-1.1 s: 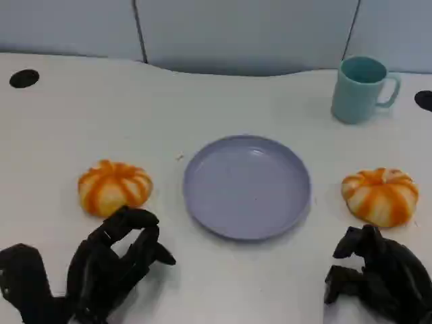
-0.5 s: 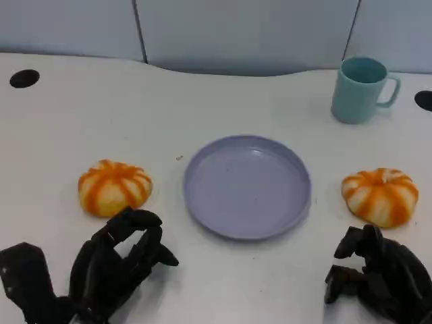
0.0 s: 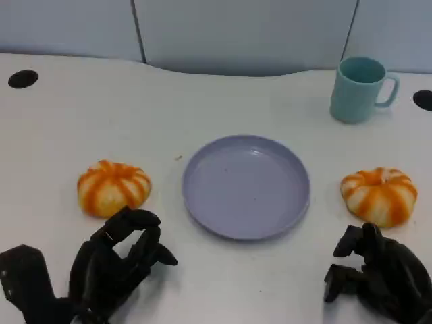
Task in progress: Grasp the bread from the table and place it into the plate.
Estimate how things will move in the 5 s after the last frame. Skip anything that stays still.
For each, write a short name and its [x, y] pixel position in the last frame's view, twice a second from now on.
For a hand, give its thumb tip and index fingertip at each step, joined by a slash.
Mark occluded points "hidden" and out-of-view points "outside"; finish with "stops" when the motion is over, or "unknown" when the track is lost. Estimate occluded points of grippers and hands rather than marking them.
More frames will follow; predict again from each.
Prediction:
orange striped bread bun: [113, 188] [113, 188] [113, 188] [114, 188] [115, 188] [115, 188] [116, 185] [117, 183] [116, 186] [119, 178] [130, 148]
left robot hand: [155, 228]/[160, 223] [159, 225]/[164, 214] [162, 214]/[165, 173] [135, 230]/[160, 145] [116, 221]/[150, 150] [105, 214]/[139, 158] [102, 209]/[138, 163] [104, 206]/[138, 161] [106, 208]/[135, 172] [116, 201]/[137, 166] [138, 178]/[142, 139]
right robot hand: [369, 224]/[335, 255] [367, 222]/[334, 254] [362, 218]/[330, 248] [359, 218]/[327, 247] [357, 218]/[324, 248] [358, 218]/[325, 249] [362, 221]/[329, 252] [368, 226]/[334, 257] [373, 230]/[339, 261] [373, 229]/[340, 260] [369, 223]/[336, 254]

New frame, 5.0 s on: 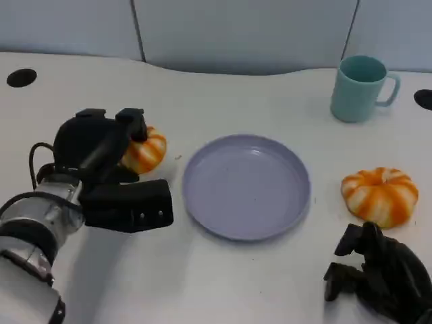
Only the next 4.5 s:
orange striped bread bun: [130, 148] [181, 139] [237, 148] [247, 164] [249, 172] [246, 181] [244, 191] stops
left robot hand: [138, 178]/[142, 139] [187, 170]/[194, 130] [235, 177]/[250, 138] [236, 188]/[260, 154] [236, 191]/[263, 157] [234, 184]/[255, 138] [233, 178]/[248, 119] [205, 167]/[209, 113] [196, 194]/[174, 152] [178, 239]/[156, 198]

